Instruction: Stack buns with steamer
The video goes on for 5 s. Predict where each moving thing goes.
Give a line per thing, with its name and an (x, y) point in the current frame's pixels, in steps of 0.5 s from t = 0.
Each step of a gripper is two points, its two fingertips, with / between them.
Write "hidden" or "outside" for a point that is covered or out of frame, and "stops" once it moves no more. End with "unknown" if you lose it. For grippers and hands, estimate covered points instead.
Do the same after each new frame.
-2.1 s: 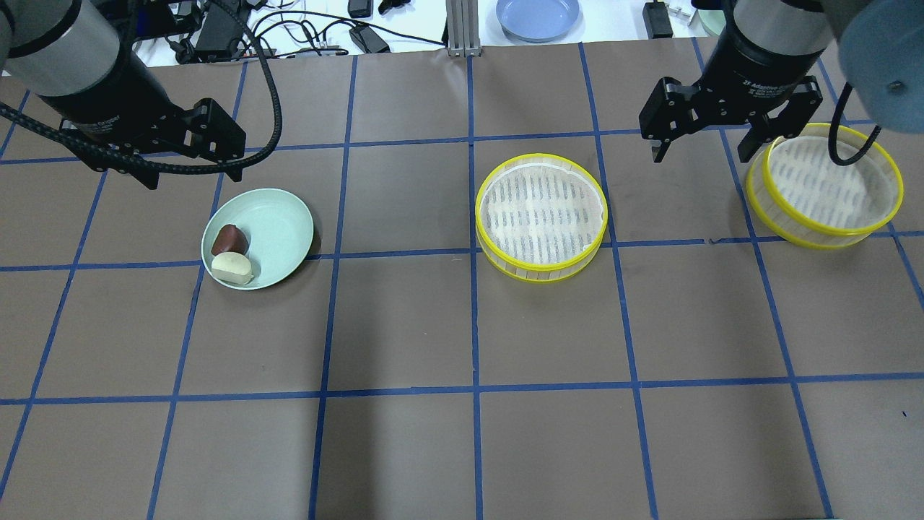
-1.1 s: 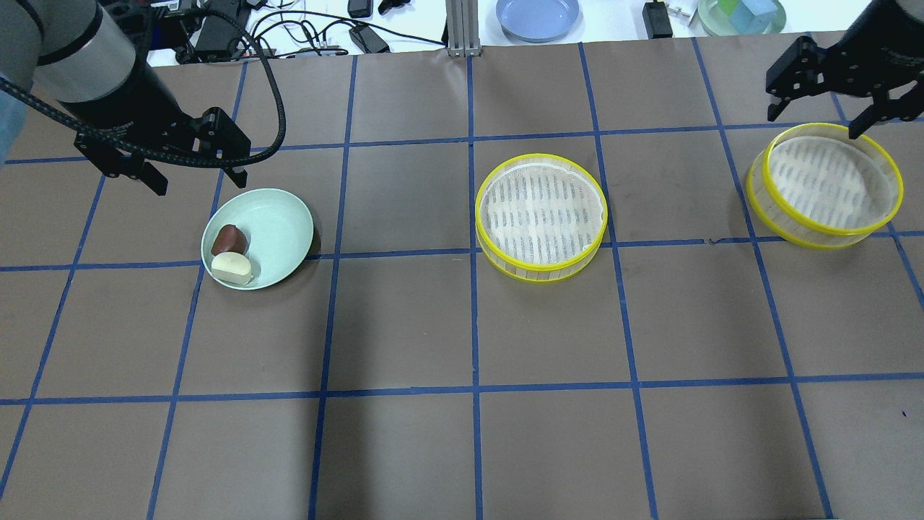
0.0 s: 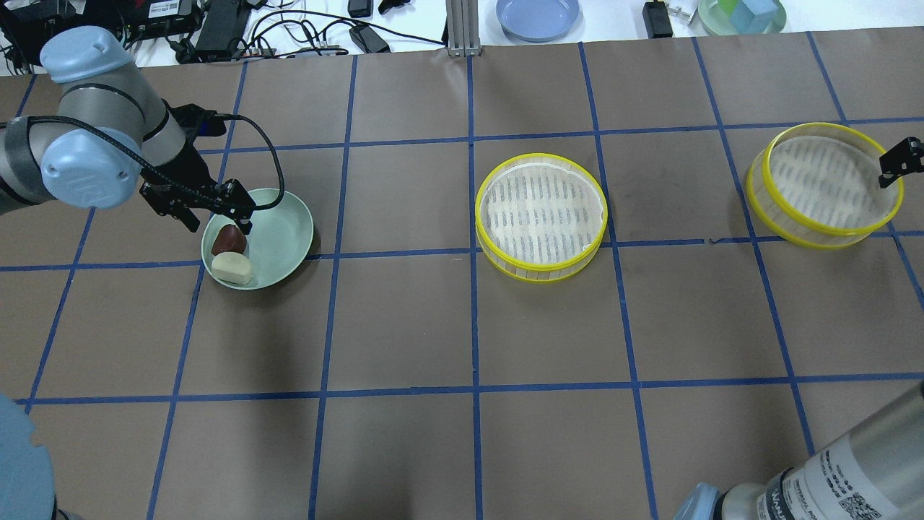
white bun: (231, 267) (231, 267) (235, 268) (235, 259) (285, 229) (368, 194) (440, 186) (488, 203) (504, 221) (502, 228) (502, 228)
yellow-rimmed steamer basket: (824, 186) (824, 186) (821, 184) (828, 176) (832, 162) (825, 148) (784, 134) (751, 132) (739, 132) (728, 134) (691, 149)
robot's left gripper: (198, 230)/(248, 231) (211, 255)/(254, 259) (217, 272)/(252, 275) (228, 263)/(234, 263) (251, 236)/(256, 236) (355, 200)/(359, 198) (434, 188)/(437, 186) (482, 205)/(485, 203) (499, 222)/(509, 214) (482, 219)/(521, 187) (434, 173)/(478, 143)
robot's right gripper: (883, 182)/outside (872, 179)/(919, 182) (872, 178)/(890, 180) (886, 174)/(891, 174) (909, 160)/(914, 161) (898, 154)/(904, 155) (856, 141)/(862, 142) (821, 142)/(826, 143) (808, 142)/(813, 143) (799, 143)/(804, 144) (754, 153)/(759, 154)

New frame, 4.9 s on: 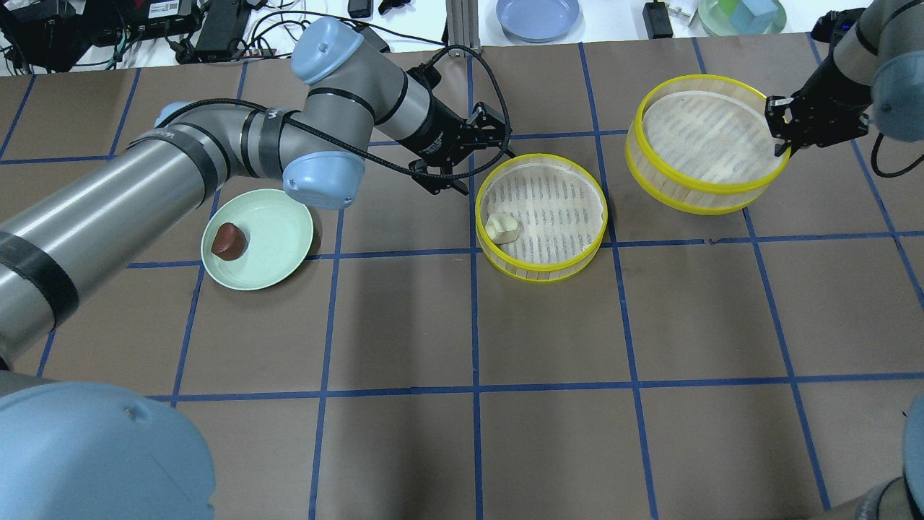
brown bun: (228, 241) (228, 241) (228, 241) (228, 241) (228, 241) (230, 244) (237, 253) (251, 237) (304, 201) (363, 176) (411, 172)
yellow-rimmed steamer basket: (709, 144) (605, 168) (552, 185) (544, 193) (549, 189) (551, 192) (547, 195) stops
robot's left gripper: (451, 179)/(494, 147) (329, 172)/(379, 156) (225, 192)/(277, 195) (193, 215)/(236, 228) (206, 227)/(245, 241) (220, 243)/(256, 255) (236, 260)/(250, 264) (253, 243)/(261, 243) (308, 205)/(314, 204) (388, 171)/(393, 168) (455, 185)/(460, 181)
robot's right gripper: (768, 153)/(773, 154) (669, 161)/(674, 161) (616, 183)/(621, 183) (607, 190)/(612, 190) (614, 187)/(619, 188) (615, 191)/(620, 191) (613, 196)/(617, 197) (610, 199)/(615, 199) (598, 193)/(633, 196) (634, 146)/(699, 154) (717, 92)/(799, 101)

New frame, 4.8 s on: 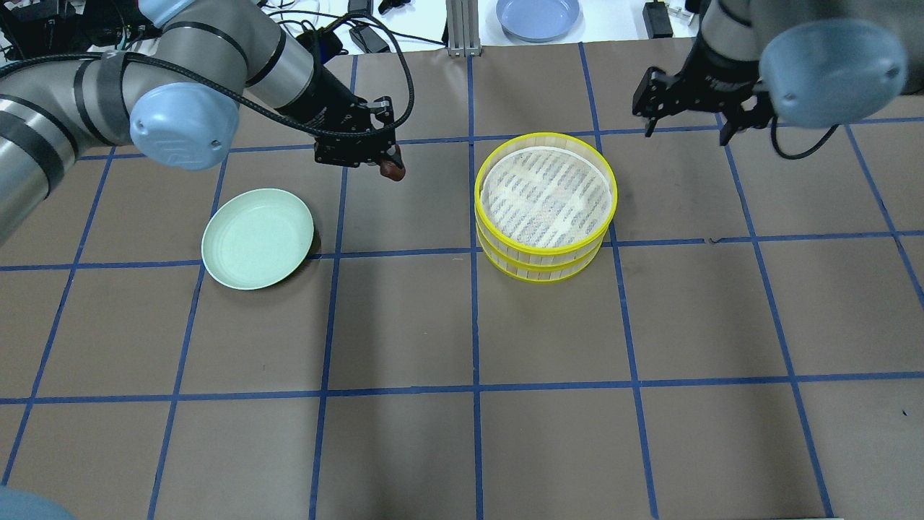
brown bun: (391, 168) (435, 177) (479, 187) (515, 193) (539, 195) stops
robot's left gripper: (425, 175)/(431, 172) (482, 191)/(487, 187) (502, 196)/(510, 190) (497, 203)/(522, 183) (468, 188)/(512, 154) (359, 170)/(414, 150) (208, 165)/(278, 161) (152, 172)/(232, 171) (180, 184)/(256, 180) stops
robot's right gripper: (683, 106)/(760, 115) (732, 87)/(817, 98) (736, 86)/(822, 97) (737, 88)/(823, 99) (737, 90)/(824, 100) (722, 92)/(808, 101) (672, 100)/(756, 111) (656, 110)/(739, 120) (650, 116)/(733, 126) stops

